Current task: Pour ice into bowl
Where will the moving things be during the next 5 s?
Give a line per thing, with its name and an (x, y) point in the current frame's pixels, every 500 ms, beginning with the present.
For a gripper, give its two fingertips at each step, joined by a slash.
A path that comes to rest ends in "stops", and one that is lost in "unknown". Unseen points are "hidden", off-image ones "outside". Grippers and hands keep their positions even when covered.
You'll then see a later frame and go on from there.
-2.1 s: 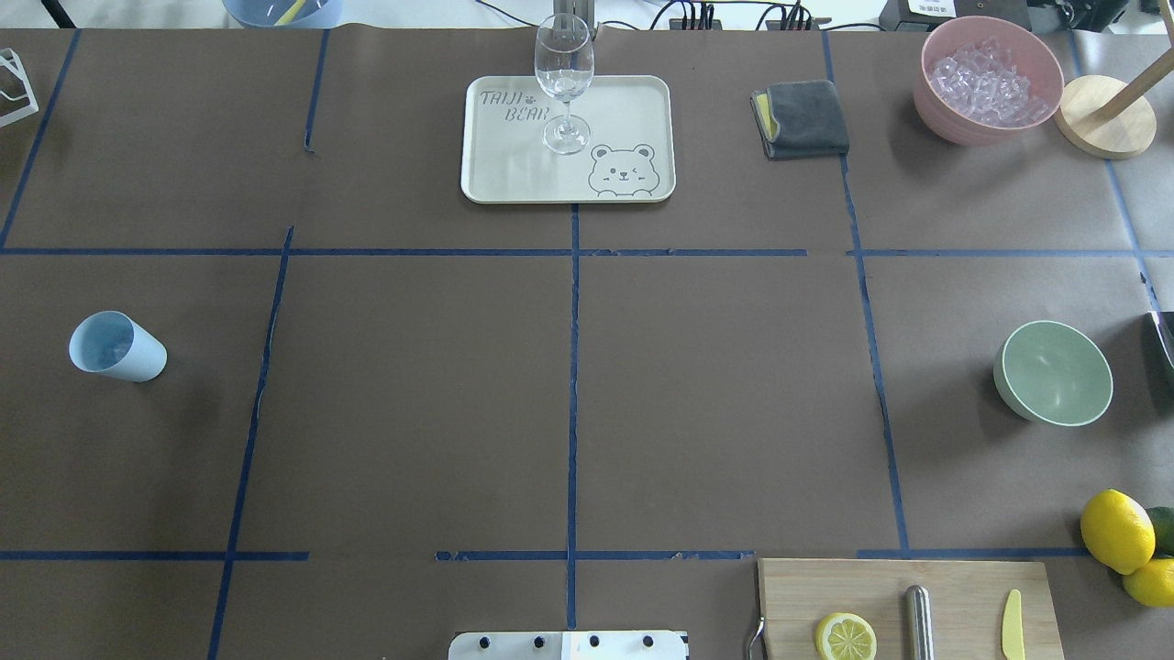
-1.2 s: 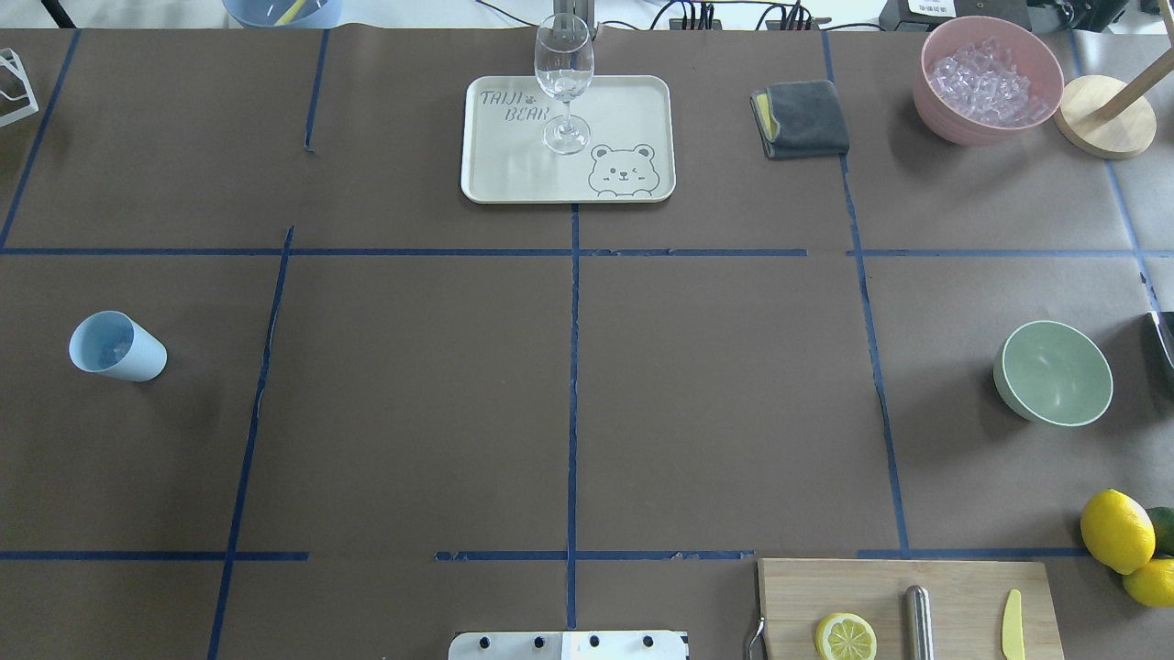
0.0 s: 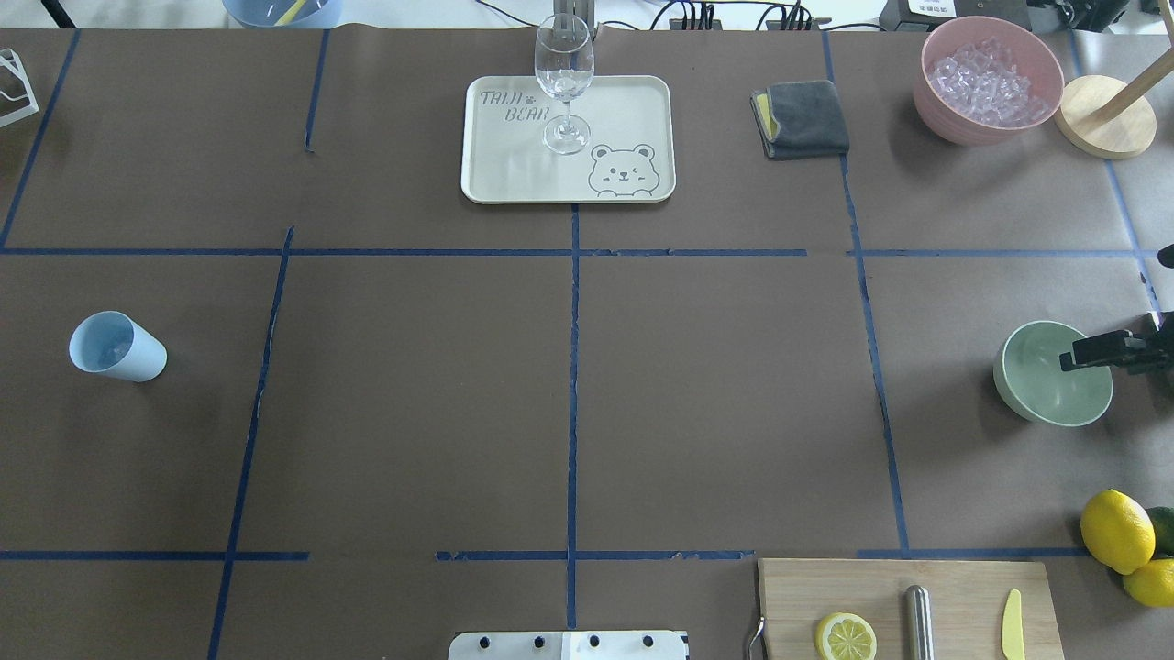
green bowl: (1053, 374) (1053, 374) (1040, 374) (1042, 308) (895, 317) (741, 330) (625, 348) (520, 333) (484, 320) stops
robot's left gripper: outside outside outside outside outside outside outside outside/(28, 264) outside/(56, 284) outside/(55, 307) (10, 355)/(85, 353)
robot's right gripper: (1065, 361)/(1127, 364) (1060, 378)/(1115, 380) (1074, 376)/(1080, 377) (1075, 317)/(1078, 317) (934, 252)/(937, 253) (755, 307)/(758, 308) (663, 368)/(666, 369) (572, 351)/(575, 352) (527, 338)/(529, 339) (503, 334)/(536, 348) (499, 302)/(567, 330)

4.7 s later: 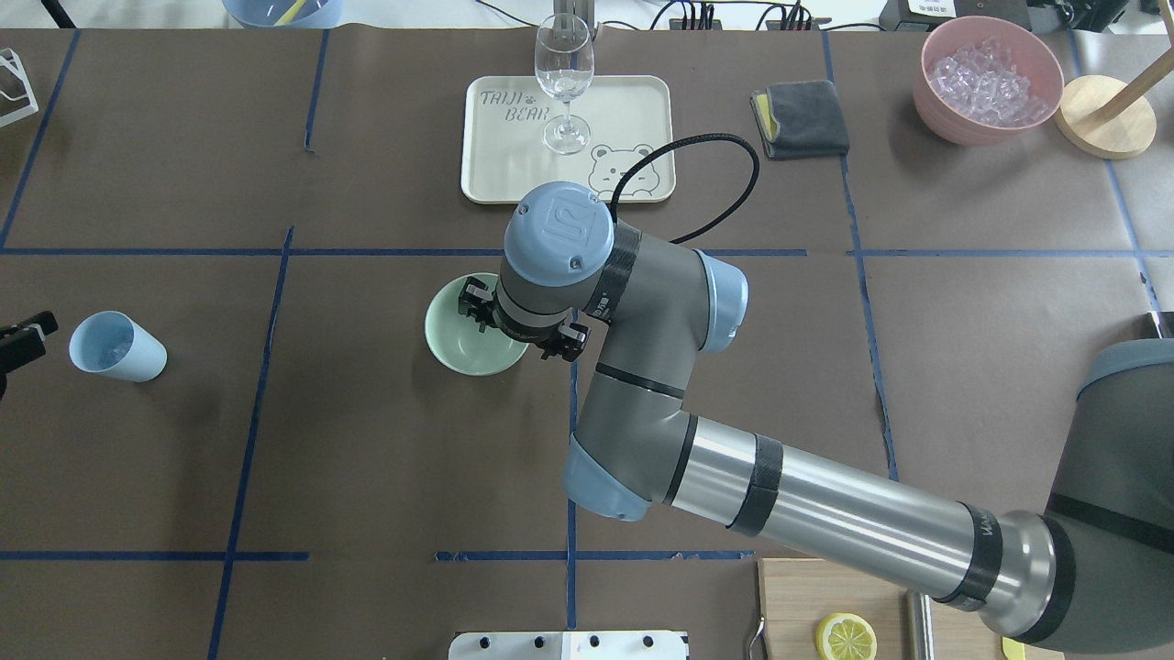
light blue cup: (116, 346) (116, 346) (116, 346) (116, 346) (116, 346) (114, 345) (106, 340) (100, 337) (97, 332) (95, 293) (126, 255)
small batch of ice cubes: (121, 352) (121, 352) (121, 352) (121, 352) (121, 352) (119, 350) (112, 345) (106, 342) (102, 338) (100, 300) (129, 262)
robot's left gripper: outside/(54, 320) (31, 382)/(107, 378) (72, 397)/(146, 393) (78, 393)/(152, 389) (93, 387)/(165, 384) (73, 367)/(146, 361) (88, 359)/(160, 353) (72, 342)/(144, 333) (84, 338)/(150, 330) (87, 300)/(142, 297) (98, 247)/(159, 256)
robot's right gripper: (490, 327)/(543, 349) (526, 284)/(599, 308) (607, 257)/(688, 271) (688, 256)/(770, 259) (709, 250)/(790, 252) (713, 245)/(795, 247) (718, 246)/(799, 248) stops

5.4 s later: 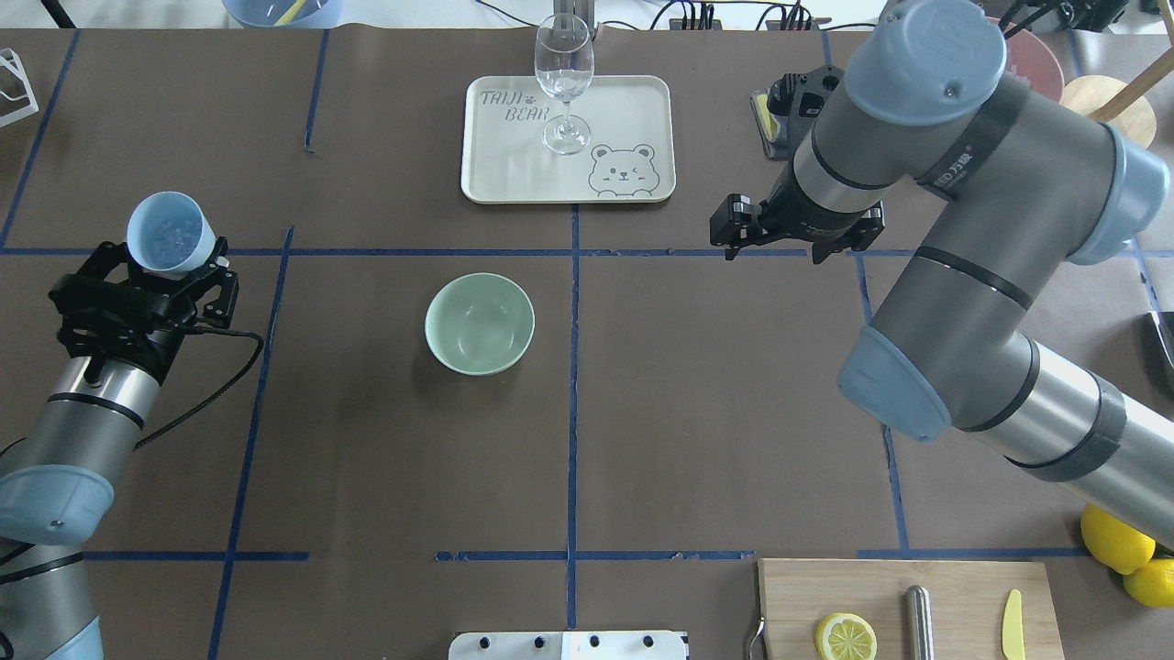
light blue cup: (171, 235) (263, 231) (344, 268) (390, 299) (423, 307) (427, 294) (421, 278) (410, 268) (399, 259) (390, 253) (383, 251)
small batch of ice cubes: (172, 240) (265, 237) (346, 275) (389, 305) (421, 312) (423, 299) (420, 286) (417, 276) (413, 267) (427, 278) (468, 319)
robot's left gripper: (164, 222)/(225, 238) (252, 218)/(311, 234) (334, 259)/(391, 274) (369, 289)/(425, 303) (394, 293)/(446, 311) (391, 273)/(437, 297) (386, 252)/(424, 281) (377, 231)/(402, 265) (375, 216)/(387, 251) (371, 212)/(375, 245) (370, 214)/(368, 246)
robot's right gripper: (731, 253)/(810, 255) (736, 254)/(815, 257) (739, 255)/(818, 259) (743, 257)/(821, 261) (748, 260)/(827, 264) stops

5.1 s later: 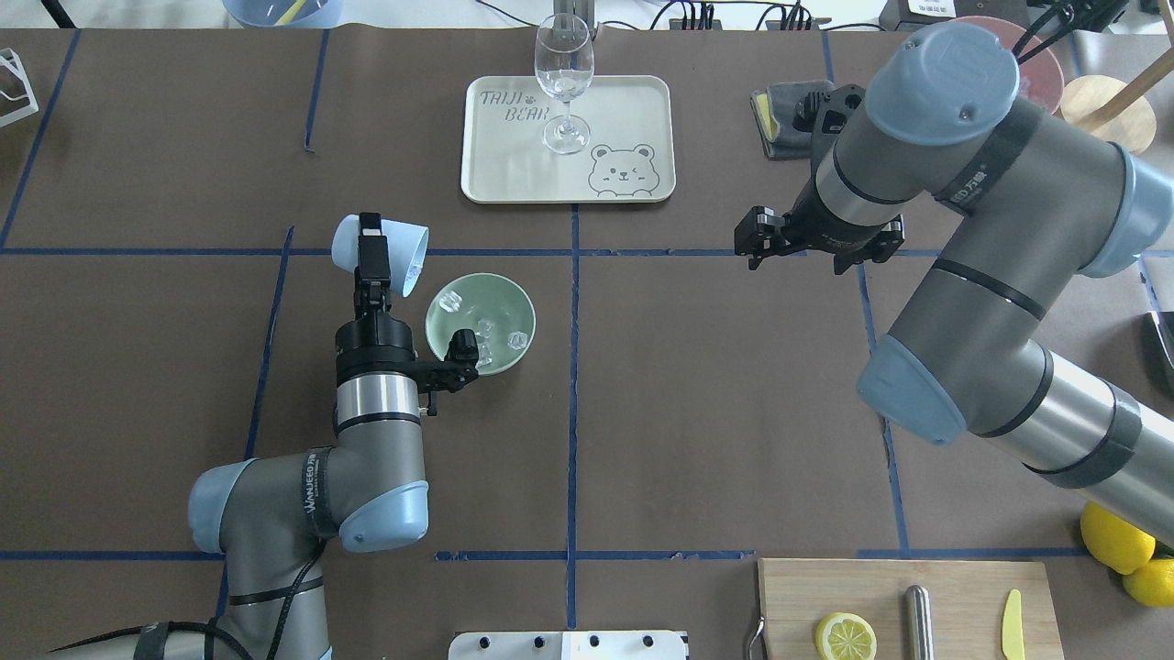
light blue cup: (382, 251) (382, 249) (378, 247) (327, 254) (189, 277) (95, 295) (52, 305) (11, 313) (17, 311) (15, 310) (7, 311)
robot's left gripper: (369, 215)/(367, 247) (370, 214)/(364, 245) (369, 211)/(364, 243) (315, 216)/(312, 248) (179, 238)/(191, 268) (18, 262)/(47, 290) outside/(17, 304) outside/(41, 306) (5, 287)/(69, 313) (3, 293)/(65, 309) outside/(55, 300)

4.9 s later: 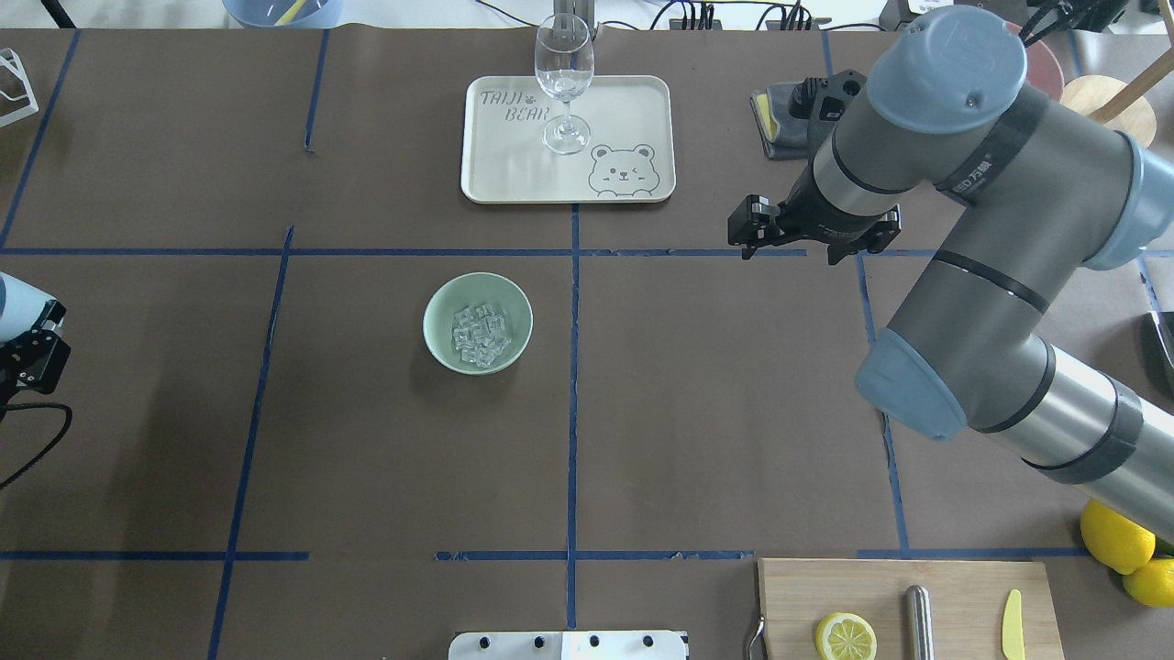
light blue cup: (6, 310) (9, 312) (13, 315) (16, 317) (38, 323) (61, 329) (84, 335) (90, 339) stops
robot's left gripper: outside/(56, 302) outside/(45, 299) outside/(49, 304) (24, 307)/(80, 310) (43, 311)/(96, 313) (59, 315)/(113, 318) (85, 328)/(136, 334) (93, 335)/(142, 341) (91, 337)/(144, 344) (79, 343)/(147, 354) (63, 346)/(132, 360)

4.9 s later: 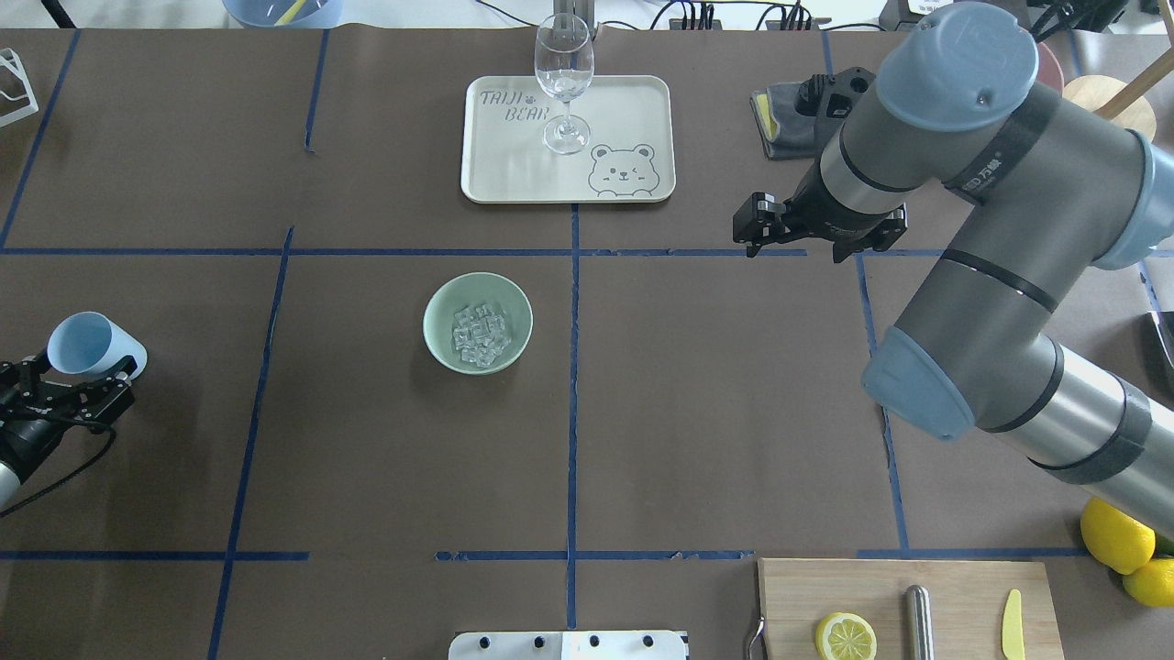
robot's left gripper: (64, 346)/(132, 359) (64, 346)/(133, 360) (61, 350)/(129, 364) (51, 363)/(118, 375) (57, 378)/(121, 390) (68, 387)/(130, 401) (45, 403)/(105, 419) (45, 442)/(94, 463) (73, 466)/(112, 485) (115, 425)/(171, 438) (97, 363)/(163, 376)
robot's right gripper: (752, 250)/(831, 254) (753, 250)/(832, 255) (753, 250)/(832, 255) (753, 248)/(832, 252) (760, 246)/(839, 250) (761, 244)/(840, 248) (761, 244)/(840, 248) (760, 244)/(840, 248) (715, 280)/(794, 286) (645, 292)/(722, 300) (584, 285)/(655, 295)

